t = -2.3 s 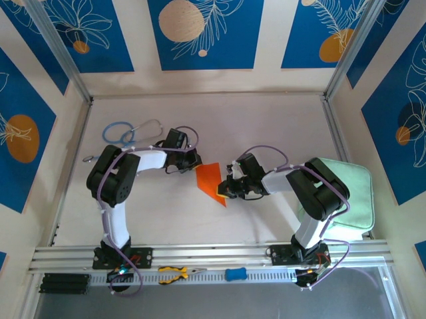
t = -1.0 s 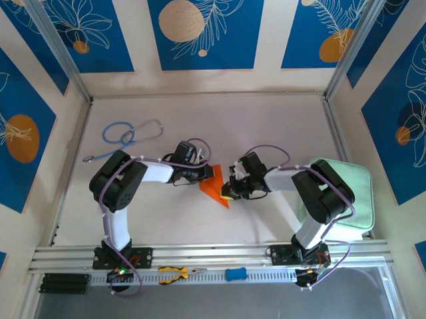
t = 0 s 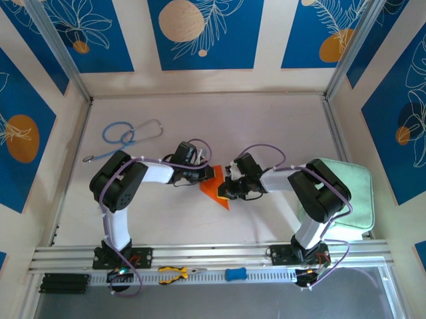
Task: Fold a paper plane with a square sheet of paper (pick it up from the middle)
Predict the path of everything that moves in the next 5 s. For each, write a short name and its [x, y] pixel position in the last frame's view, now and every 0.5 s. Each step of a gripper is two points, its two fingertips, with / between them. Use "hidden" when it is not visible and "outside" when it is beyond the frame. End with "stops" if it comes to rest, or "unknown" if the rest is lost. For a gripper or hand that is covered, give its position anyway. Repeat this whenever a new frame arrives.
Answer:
orange folded paper: [214, 185] [214, 185] [214, 185] [214, 185] [214, 185] [214, 184] [213, 184] [213, 183] [216, 184] [225, 181] [234, 178]
robot's left gripper: [214, 176]/[214, 176] [214, 176]/[214, 176] [213, 176]/[213, 176] [213, 177]/[213, 176] [213, 176]/[213, 176] [213, 176]/[213, 176] [213, 176]/[213, 176] [212, 176]/[213, 176] [208, 171]/[212, 169] [205, 172]/[209, 171] [203, 172]/[208, 170]
robot's right gripper: [218, 196]/[218, 196] [225, 205]/[225, 205] [228, 205]/[232, 207] [228, 205]/[233, 208] [227, 205]/[231, 207] [225, 199]/[228, 202] [223, 196]/[226, 198] [224, 198]/[225, 198] [227, 198]/[228, 199] [236, 195]/[237, 195] [243, 194]/[243, 194]

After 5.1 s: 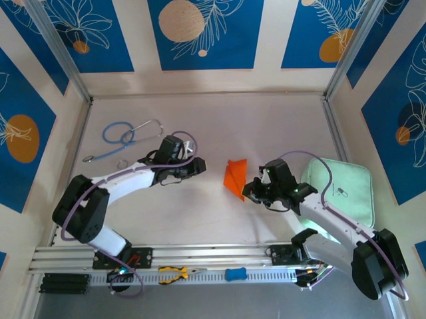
orange folded paper: [236, 177] [231, 161] [235, 156] [228, 164] [221, 173] [215, 180] [215, 181] [215, 183] [216, 184] stops
robot's left gripper: [201, 170]/[206, 168] [179, 171]/[185, 169] [157, 175]/[167, 170] [146, 179]/[158, 172] [142, 180]/[154, 173] [149, 180]/[160, 174] [154, 180]/[165, 175] [149, 180]/[167, 171] [157, 179]/[170, 170] [173, 177]/[180, 170] [177, 177]/[182, 171]
robot's right gripper: [243, 193]/[243, 193] [241, 178]/[241, 178] [249, 169]/[249, 169] [236, 183]/[237, 182] [212, 197]/[219, 191] [223, 178]/[226, 178] [214, 188]/[216, 188] [214, 194]/[216, 195] [216, 184]/[219, 186] [217, 189]/[218, 190] [211, 192]/[212, 193]

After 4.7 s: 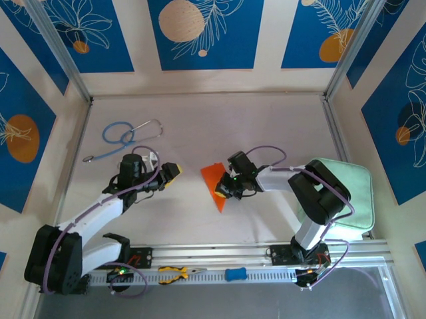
robot's left gripper: [175, 177]/[181, 170] [183, 176]/[187, 171] [206, 177]/[208, 175] [207, 180]/[209, 179] [206, 182]/[208, 181] [206, 182]/[208, 181] [206, 182]/[208, 181] [206, 182]/[208, 181] [206, 181]/[208, 180] stops
robot's right gripper: [217, 192]/[218, 193] [213, 188]/[214, 190] [227, 176]/[230, 179] [222, 180]/[228, 184] [223, 184]/[228, 188] [219, 177]/[224, 181] [215, 170]/[219, 173] [216, 170]/[219, 173] [221, 174]/[222, 175] [224, 177]/[225, 177] [227, 185]/[228, 186]

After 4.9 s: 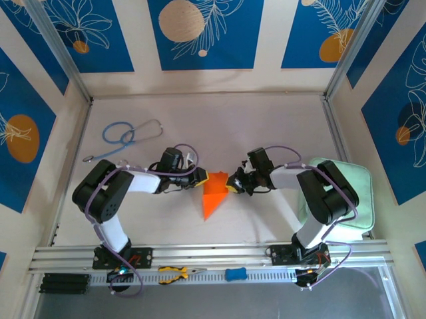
robot's left gripper: [206, 180]/[209, 178] [210, 181]/[211, 180] [211, 180]/[211, 180] [211, 180]/[211, 180] [211, 180]/[212, 180] [204, 170]/[210, 168] [211, 197]/[218, 201] [209, 196]/[218, 202] [208, 197]/[214, 201] stops

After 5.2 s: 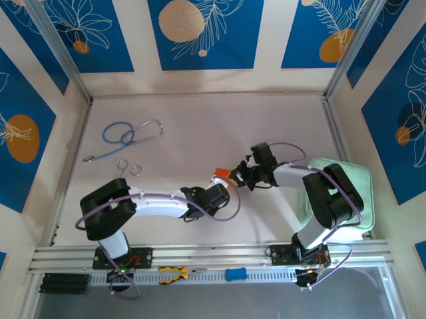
orange folded paper: [217, 186] [218, 186] [218, 184] [219, 183] [220, 181] [221, 181] [224, 183] [228, 183] [229, 185] [227, 184] [225, 182]
robot's left gripper: [209, 198]/[211, 200] [212, 201]/[212, 201] [213, 198]/[214, 198] [213, 198]/[216, 198] [214, 197]/[217, 198] [217, 197]/[218, 197] [218, 199]/[218, 199] [221, 199]/[221, 199] [223, 199]/[223, 199] [223, 201]/[224, 201] [218, 197]/[218, 197]
robot's right gripper: [229, 179]/[229, 180] [233, 172]/[239, 177] [238, 171]/[244, 176] [231, 176]/[236, 181] [227, 182]/[232, 186] [226, 183]/[232, 187] [227, 185]/[232, 189] [231, 188]/[231, 189] [227, 185]/[227, 185] [230, 183]/[230, 184] [234, 178]/[237, 180]

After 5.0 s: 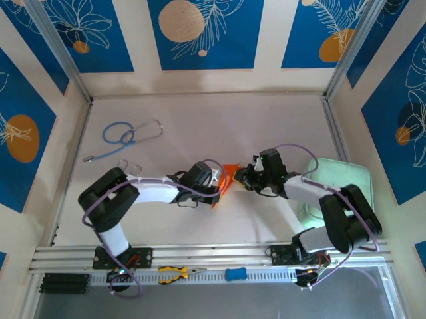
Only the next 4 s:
orange folded paper: [225, 182] [214, 178] [214, 178] [214, 179] [214, 178] [214, 178] [215, 178] [216, 177] [221, 179]
robot's left gripper: [218, 197]/[218, 197] [205, 194]/[205, 195] [205, 195]/[206, 195] [205, 195]/[207, 196] [205, 195]/[207, 197] [206, 193]/[207, 194] [205, 192]/[207, 194] [206, 192]/[206, 192] [211, 194]/[211, 195]
robot's right gripper: [234, 178]/[237, 180] [227, 167]/[234, 174] [220, 170]/[227, 177] [222, 174]/[223, 175] [225, 174]/[225, 174] [225, 173]/[225, 174] [225, 173]/[225, 173] [225, 173]/[225, 173] [227, 169]/[231, 173]

